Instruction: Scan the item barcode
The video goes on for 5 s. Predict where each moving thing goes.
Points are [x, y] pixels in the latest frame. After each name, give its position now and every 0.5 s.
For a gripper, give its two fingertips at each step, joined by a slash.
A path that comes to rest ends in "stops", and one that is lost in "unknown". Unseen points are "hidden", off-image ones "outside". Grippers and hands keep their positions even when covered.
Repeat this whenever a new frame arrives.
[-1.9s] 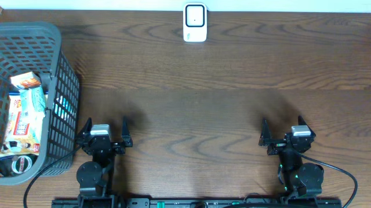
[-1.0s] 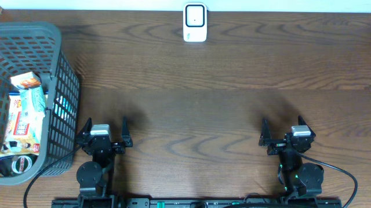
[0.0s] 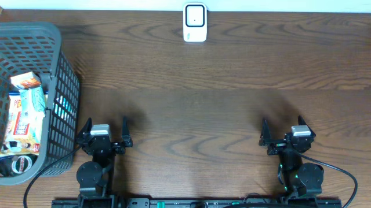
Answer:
left gripper: [89, 118]/[125, 117] [111, 113]/[143, 121] [93, 78]/[128, 84] [74, 43]/[113, 48] [35, 19]/[73, 13] [6, 43]/[35, 56] [17, 62]/[37, 77] [26, 83]/[44, 85] [28, 92]/[43, 93] [24, 89]/[39, 91] [19, 85]/[35, 87]

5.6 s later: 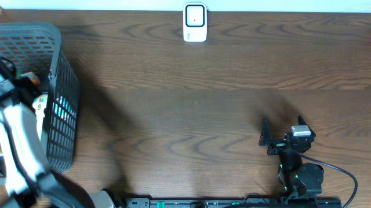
pale teal wipes packet: [14, 82] hidden hidden [213, 67] [226, 80] [229, 83] stops
left gripper: [13, 80]/[30, 83] [78, 73]/[91, 76] [153, 68]/[160, 72] [208, 67]/[212, 74] [226, 72]/[228, 86] [222, 67]/[225, 82] [195, 59]/[203, 75] [83, 65]/[102, 82] [14, 77]/[38, 93] [25, 95]/[45, 106] [28, 99]/[45, 107]

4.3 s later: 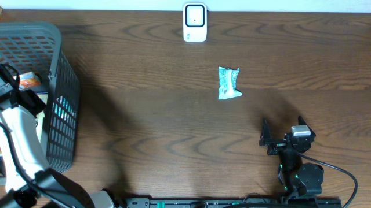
large yellow snack bag: [25, 124] [25, 124] [25, 124] [25, 124] [26, 110] [29, 87] [54, 71] [113, 68] [172, 65] [198, 70] [201, 77]
left gripper: [24, 94]/[45, 105] [27, 98]/[45, 107] [29, 100]/[45, 106] [32, 101]/[43, 104] [29, 91]/[38, 95] [22, 76]/[30, 81] [43, 66]/[51, 73] [107, 65]/[115, 72] [170, 63]/[179, 72] [200, 63]/[207, 72] [203, 61]/[209, 68]

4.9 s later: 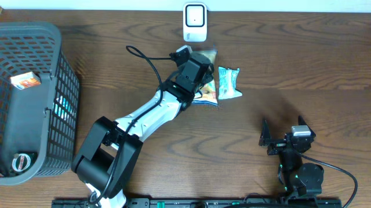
small teal tissue pack: [60, 107] [60, 107] [60, 107] [60, 107] [60, 107] [60, 107] [60, 107] [35, 87] [18, 71] [83, 48] [143, 47]
left gripper: [206, 65]/[211, 73] [188, 45]/[202, 50] [140, 52]/[158, 58] [71, 76]/[89, 87] [18, 95]/[36, 109] [29, 93]/[42, 107] [37, 91]/[45, 104] [30, 83]/[42, 96] [10, 71]/[25, 81] [76, 51]/[85, 60] [133, 40]/[140, 47]

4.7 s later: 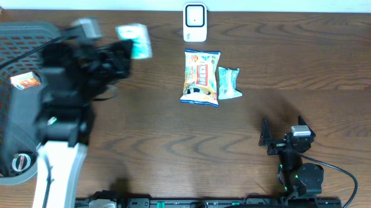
small teal tissue pack: [134, 41] [148, 51] [161, 60] [172, 68] stops
left gripper: [126, 40]/[132, 50] [137, 40]/[146, 46] [147, 39]/[161, 42] [133, 38]/[151, 42] [20, 39]/[44, 56] [15, 61]/[36, 76] [26, 66]/[42, 77] [29, 68]/[39, 82] [28, 71]/[36, 85] [27, 73]/[35, 86] [8, 66]/[21, 73]

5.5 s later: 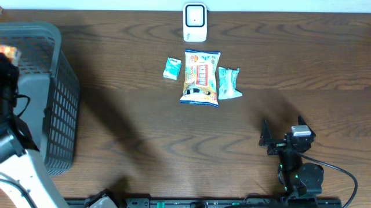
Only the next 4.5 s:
small orange tissue pack: [6, 55] [111, 37] [157, 54] [153, 56] [153, 61] [155, 63] [157, 65] stops
left gripper: [1, 54]/[13, 66] [104, 35]/[112, 44] [152, 49]/[158, 57] [153, 51]/[156, 61] [155, 55]/[156, 68] [150, 46]/[158, 56] [145, 37]/[159, 43] [124, 29]/[147, 31] [49, 33]/[80, 36] [12, 66]/[34, 83]

